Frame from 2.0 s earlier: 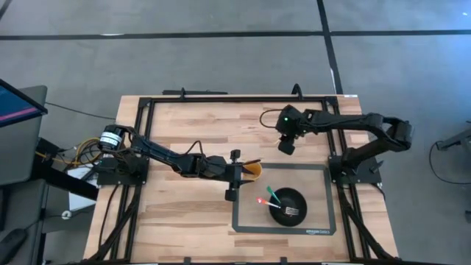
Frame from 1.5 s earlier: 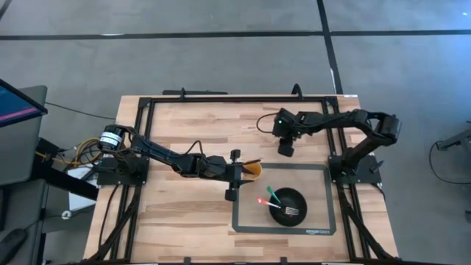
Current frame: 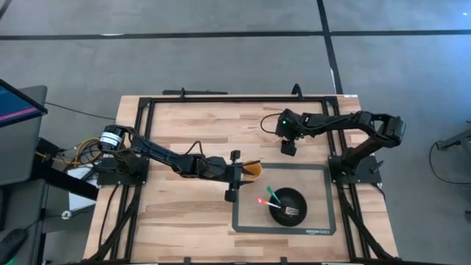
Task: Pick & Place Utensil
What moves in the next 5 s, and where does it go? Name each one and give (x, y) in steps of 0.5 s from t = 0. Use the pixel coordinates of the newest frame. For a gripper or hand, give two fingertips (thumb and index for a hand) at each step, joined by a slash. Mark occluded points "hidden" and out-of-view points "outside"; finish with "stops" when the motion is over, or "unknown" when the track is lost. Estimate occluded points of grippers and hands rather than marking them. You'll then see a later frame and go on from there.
yellow straw: hidden hidden hidden (296, 142) (286, 140) (277, 139) (266, 139) (260, 150) (254, 156) (248, 161) (242, 164)
robot's left gripper: (255, 176)/(254, 181) (255, 176)/(254, 181) (255, 176)/(254, 181) (255, 176)/(254, 181) (255, 176)/(254, 182) (253, 181)/(252, 187) (252, 184)/(251, 191) stops
robot's right gripper: (281, 142)/(282, 133) (279, 139)/(281, 132) (281, 139)/(282, 134) (280, 137)/(280, 137) (275, 135)/(275, 135) (266, 125)/(266, 125) (263, 134)/(263, 134) (260, 145)/(260, 145) (253, 152)/(253, 152) (243, 157)/(243, 157) (239, 161)/(239, 155)

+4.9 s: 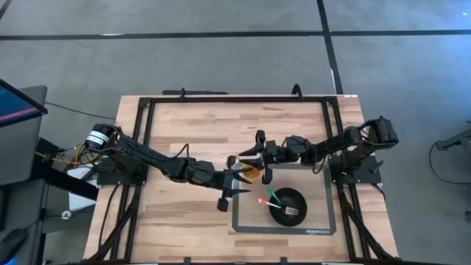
robot's left gripper: (252, 184)/(251, 191) (252, 185)/(250, 191) (239, 175)/(238, 182) (212, 153)/(212, 160) (183, 138)/(182, 146) (177, 143)/(176, 150) (172, 146)/(171, 152) (163, 144)/(161, 149) (165, 146)/(164, 152) (171, 150)/(170, 156) (176, 154)/(175, 159)
robot's right gripper: (239, 160)/(239, 156) (240, 163)/(239, 154) (259, 153)/(258, 143) (277, 146)/(276, 138) (286, 142)/(285, 134) (303, 144)/(302, 136) (307, 145)/(305, 137) (302, 144)/(302, 137) (307, 144)/(307, 137) stops

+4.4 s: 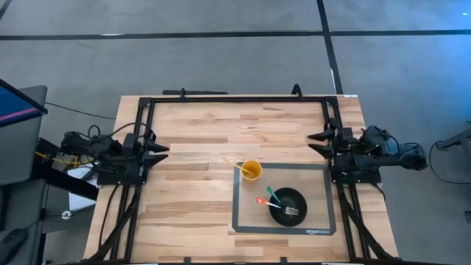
robot's left gripper: (169, 149)/(167, 154) (176, 156)/(175, 161) (179, 154)/(178, 160) stops
robot's right gripper: (308, 144)/(308, 137) (308, 144)/(308, 137) (308, 139)/(309, 132) (305, 141)/(306, 135) (299, 143)/(300, 136) (295, 147)/(295, 141) (294, 152)/(294, 146) stops

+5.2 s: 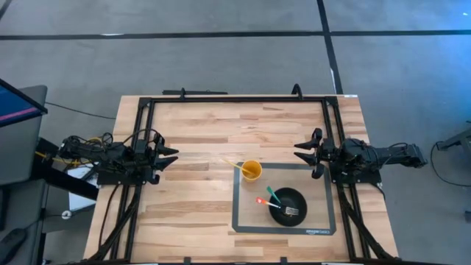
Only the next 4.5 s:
human hand: outside outside outside (10, 252)/(4, 240) (17, 251)/(6, 239) stops

